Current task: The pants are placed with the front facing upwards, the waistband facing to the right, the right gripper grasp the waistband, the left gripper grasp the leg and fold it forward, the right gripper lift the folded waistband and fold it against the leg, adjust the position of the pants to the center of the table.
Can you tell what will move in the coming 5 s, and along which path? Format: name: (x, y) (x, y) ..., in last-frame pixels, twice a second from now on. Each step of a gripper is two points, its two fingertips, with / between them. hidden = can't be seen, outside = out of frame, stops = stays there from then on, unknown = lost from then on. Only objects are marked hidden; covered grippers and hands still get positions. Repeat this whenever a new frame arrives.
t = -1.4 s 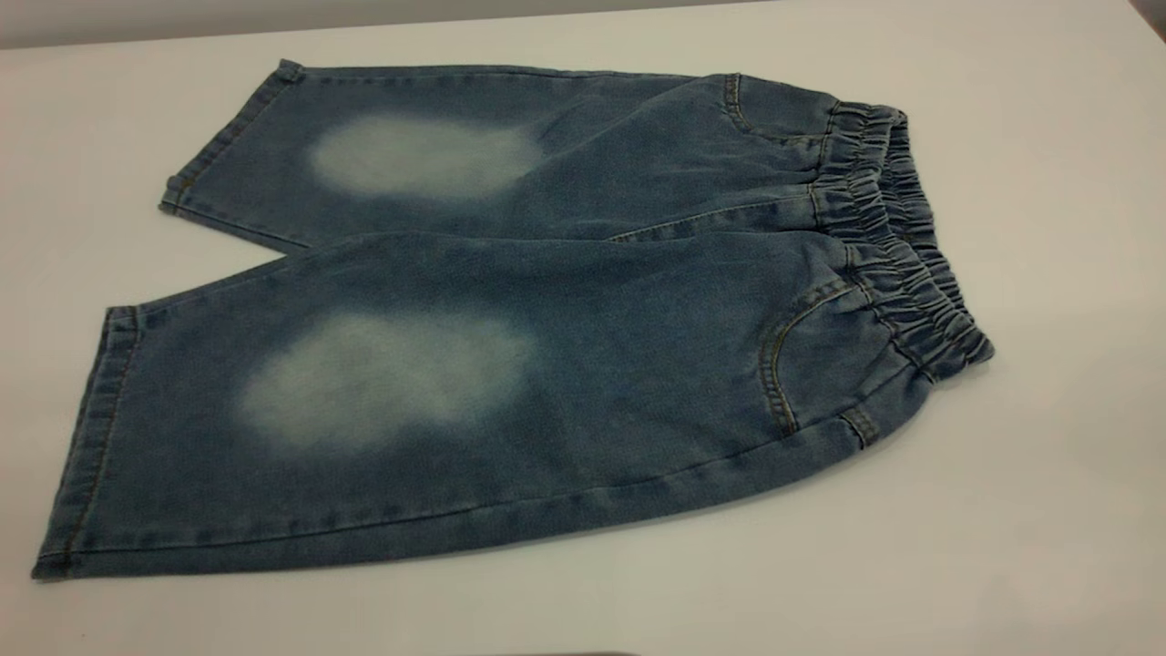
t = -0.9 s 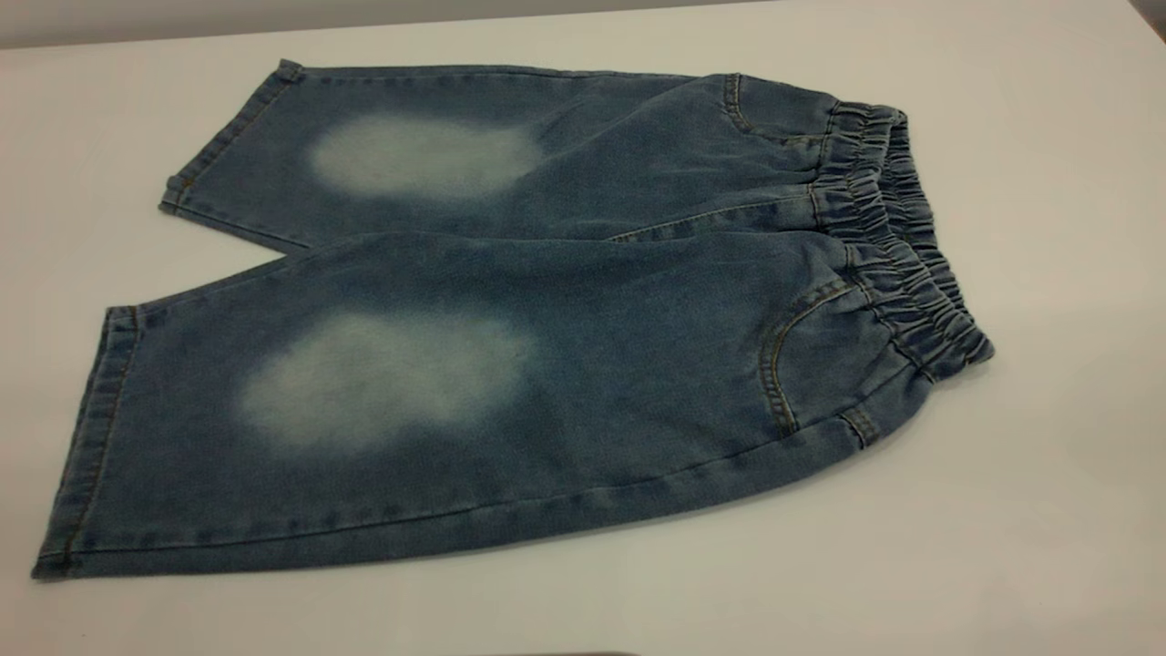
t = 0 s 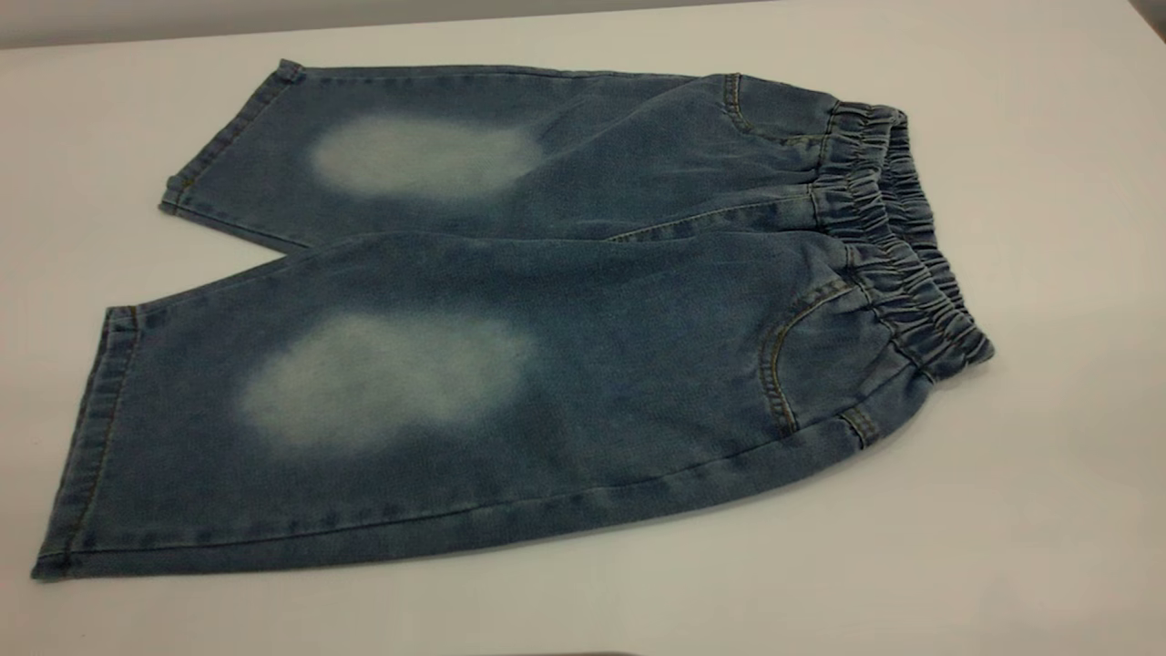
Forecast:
robot's left gripper: outside outside outside outside outside outside/(14, 210) outside/(14, 210) outside/(14, 210) outside/(14, 210) outside/(33, 342) (11, 425)/(46, 481)
robot's right gripper: outside outside outside outside (1015, 331)/(1101, 357) (923, 407)/(993, 443) (930, 367)/(987, 412) (907, 358)/(959, 404) (872, 337)/(911, 380) (898, 356)/(902, 360) (891, 348)/(896, 353)

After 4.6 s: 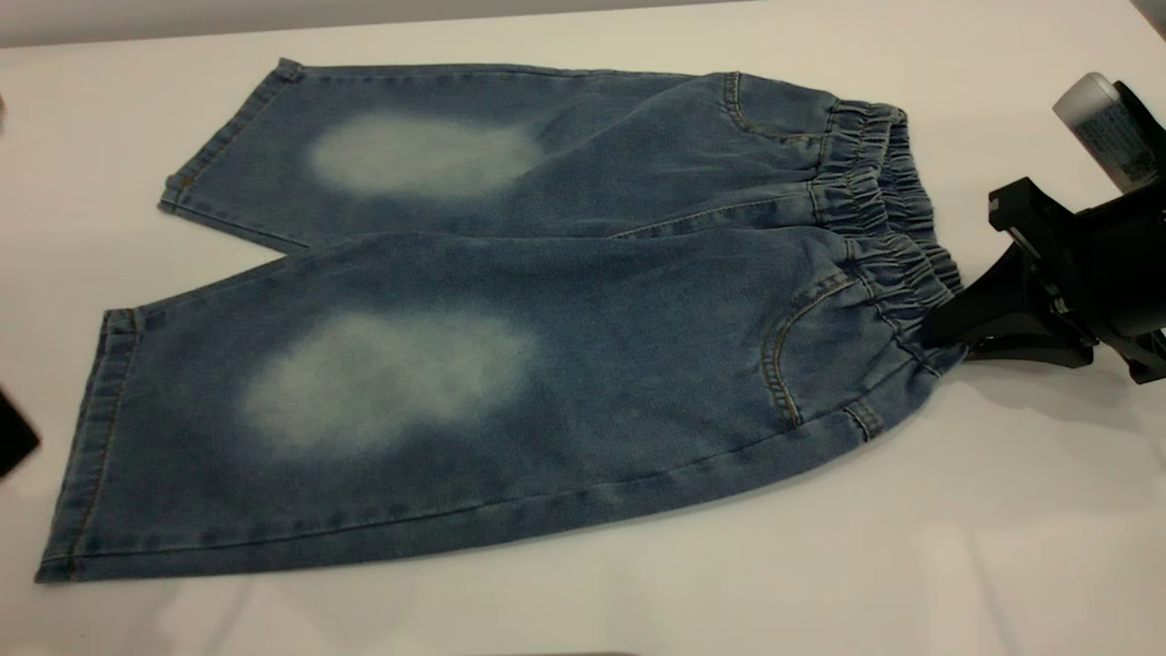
blue denim pants: (499, 317) (499, 317) (499, 317) (499, 317) (499, 311) (507, 356) (530, 313) (532, 237) (563, 230) (588, 220) (612, 210)
robot's left gripper: outside/(31, 420) (34, 444)/(69, 498) (77, 492)/(109, 541) (98, 504)/(119, 537) (96, 498)/(100, 504) outside outside (98, 91)/(105, 96) (251, 27)/(256, 32) (314, 56)/(320, 60) (309, 6)/(350, 32)
robot's right gripper: (897, 355)/(902, 359) (891, 348)/(895, 353) (887, 344)/(892, 349) (885, 342)/(890, 347) (872, 303)/(877, 308) (907, 388)/(912, 394) (941, 338)/(945, 348) (926, 188)/(928, 199) (902, 223)/(904, 234) (925, 228)/(927, 238) (868, 81)/(884, 163)

